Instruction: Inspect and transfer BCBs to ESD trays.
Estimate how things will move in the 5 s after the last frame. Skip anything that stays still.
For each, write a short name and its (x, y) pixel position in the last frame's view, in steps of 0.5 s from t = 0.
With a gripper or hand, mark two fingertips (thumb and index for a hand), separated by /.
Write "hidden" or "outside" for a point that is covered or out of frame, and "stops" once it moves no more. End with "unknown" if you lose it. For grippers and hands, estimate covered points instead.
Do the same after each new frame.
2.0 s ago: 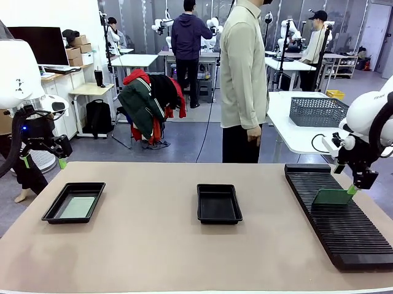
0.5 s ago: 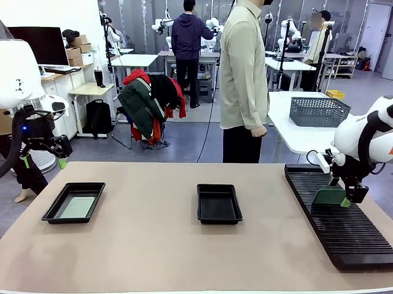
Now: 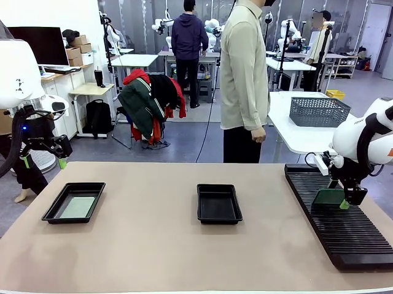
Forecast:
green circuit board: (333, 197) (333, 197) (333, 197) (333, 197) (333, 197) (333, 197) (333, 197) (354, 172) (374, 147) (384, 130) (387, 118)
human hand: (265, 138)/(260, 142) (263, 141)/(257, 145) (263, 146)/(257, 151) (264, 151)/(258, 156) (265, 151)/(259, 156) (264, 150)/(257, 155) stops
robot's right gripper: (331, 190)/(342, 208) (333, 191)/(341, 206) (334, 193)/(339, 203) (336, 197)/(339, 202) (337, 198)/(337, 199) (337, 198)/(337, 198) (337, 197)/(337, 198) (340, 191)/(340, 191) (371, 154)/(371, 155) outside outside

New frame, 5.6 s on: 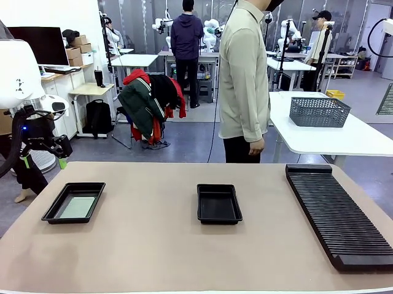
green circuit board: (391, 104) (391, 104) (385, 107) (375, 111) (358, 120) (311, 147) (263, 169) (237, 180) (224, 188) (218, 195) (216, 200)
human hand: (263, 149)/(256, 154) (263, 150)/(256, 155) (264, 150)/(257, 155) (265, 150)/(259, 154) (266, 150)/(260, 154) (265, 150)/(259, 154) (265, 148)/(259, 153) (265, 147)/(259, 151) (263, 141)/(257, 146) (261, 138)/(255, 142) (260, 135)/(255, 140)
robot's right gripper: outside outside outside (390, 104)/(390, 104) (364, 121)/(364, 121) (314, 149)/(314, 149) (263, 171)/(263, 170) (235, 181)/(235, 181) (224, 190)/(224, 189) (218, 196)/(218, 196) (217, 201)/(216, 200)

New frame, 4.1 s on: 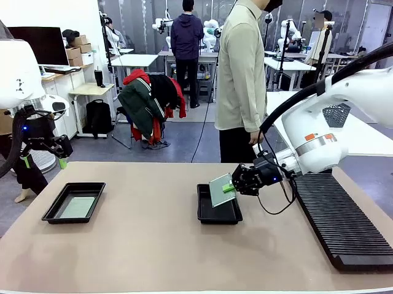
green circuit board: (222, 190) (217, 196) (216, 200) (216, 202) (216, 202) (214, 203) (214, 205) (216, 206) (216, 207) stops
human hand: (262, 140)/(256, 145) (260, 137)/(255, 141) (260, 135)/(255, 140) (260, 134)/(255, 139) (260, 134)/(255, 138) outside outside outside outside (247, 138)/(238, 142) (247, 139)/(239, 143)
robot's right gripper: (223, 191)/(222, 191) (218, 197)/(217, 196) (217, 202)/(216, 201) (216, 204)/(216, 204) (216, 204)/(216, 204) (215, 207)/(213, 204) (219, 206)/(211, 200) (234, 200)/(217, 193) (256, 188)/(231, 184) (261, 184)/(235, 181) (262, 184)/(235, 181)

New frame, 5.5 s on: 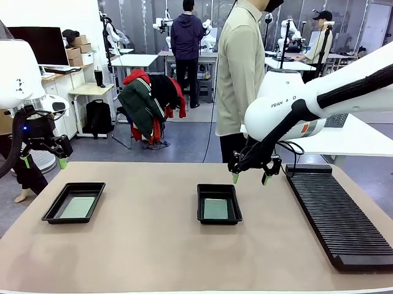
robot's left gripper: (63, 168)/(33, 166) (63, 168)/(33, 166) (64, 168)/(34, 166) (96, 173)/(67, 173) (148, 185)/(121, 186) (186, 193)/(158, 194) (208, 199)/(181, 198) (213, 201)/(187, 200) (213, 204)/(187, 202) stops
robot's right gripper: (262, 184)/(235, 181) (262, 184)/(235, 181) (262, 184)/(235, 181) (269, 182)/(243, 177) (275, 185)/(249, 179) (281, 188)/(256, 181) (289, 190)/(268, 180) stops

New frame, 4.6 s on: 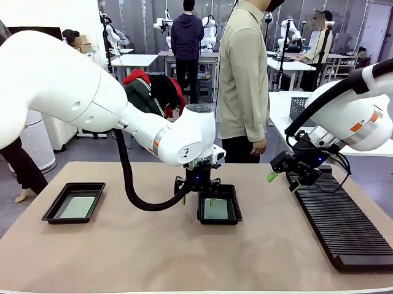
green circuit board: (216, 209) (216, 209) (216, 209) (216, 209) (216, 209) (215, 209) (214, 209) (215, 208) (218, 203) (217, 198) (214, 194)
black plastic ESD tray: (219, 204) (219, 204) (219, 204) (219, 204) (218, 205) (217, 205) (217, 205) (217, 204) (218, 199) (216, 194) (212, 190)
robot's left gripper: (211, 205)/(186, 203) (210, 205)/(188, 203) (206, 206)/(191, 204) (203, 205)/(195, 204) (200, 204)/(199, 204) (200, 204)/(199, 204) (200, 204)/(199, 204) (200, 203)/(199, 203) (201, 195)/(201, 195) (199, 192)/(198, 192) (195, 187)/(194, 187)

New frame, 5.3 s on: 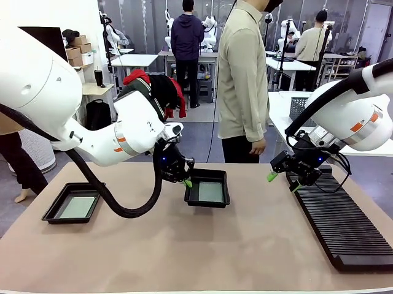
green circuit board: (211, 192) (207, 190) (203, 188) (185, 187) (155, 189) (138, 194) (132, 200) (130, 205) stops
black plastic ESD tray: (208, 188) (204, 186) (200, 184) (181, 183) (151, 185) (133, 190) (127, 195) (126, 201) stops
robot's left gripper: (191, 187)/(190, 187) (191, 187)/(190, 188) (190, 186)/(189, 186) (165, 182)/(165, 182) (136, 183)/(135, 184) (117, 188)/(116, 188) (112, 195)/(111, 195) (111, 200)/(110, 200) (110, 201)/(110, 201) (112, 200)/(108, 202) (118, 197)/(105, 202)

